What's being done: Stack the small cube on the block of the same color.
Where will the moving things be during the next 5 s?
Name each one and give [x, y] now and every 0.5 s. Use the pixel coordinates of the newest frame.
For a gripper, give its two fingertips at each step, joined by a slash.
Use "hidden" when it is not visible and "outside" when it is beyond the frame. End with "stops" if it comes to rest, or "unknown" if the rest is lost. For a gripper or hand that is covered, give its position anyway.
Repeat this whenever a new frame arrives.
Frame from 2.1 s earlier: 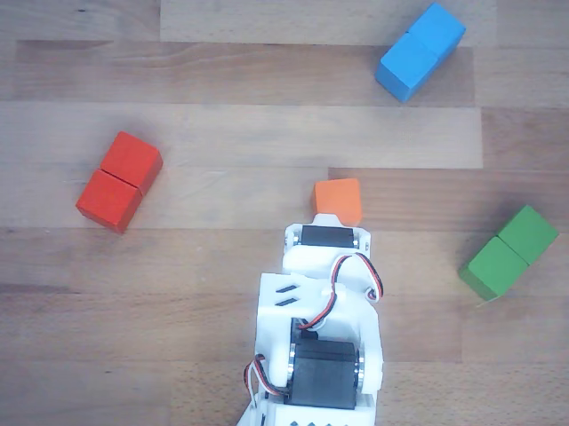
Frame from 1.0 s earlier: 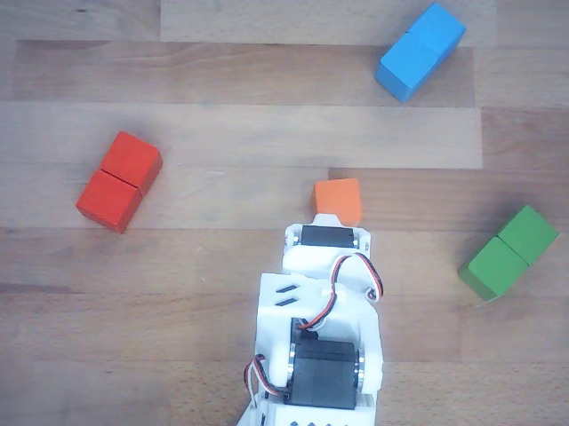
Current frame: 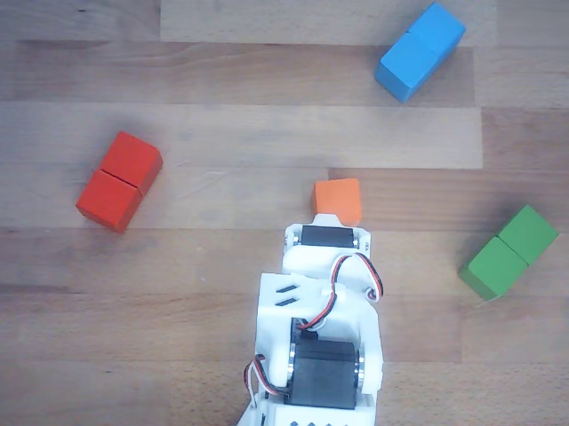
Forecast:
white robot gripper: [325, 245]/[324, 256] [325, 245]/[324, 256] [325, 245]/[324, 256] [330, 212]/[329, 222] [345, 128]/[344, 139] [347, 128]/[347, 139] [332, 129]/[332, 140] [317, 129]/[318, 140] [327, 130]/[327, 141] [354, 131]/[353, 141] [363, 140]/[361, 150]

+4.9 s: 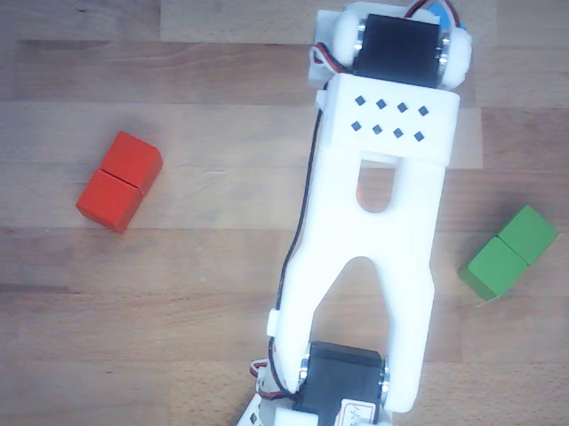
white robot gripper: [375, 131]/[373, 142] [313, 172]/[313, 183] [309, 217]/[309, 227] [309, 238]/[309, 249] [326, 245]/[325, 256] stops

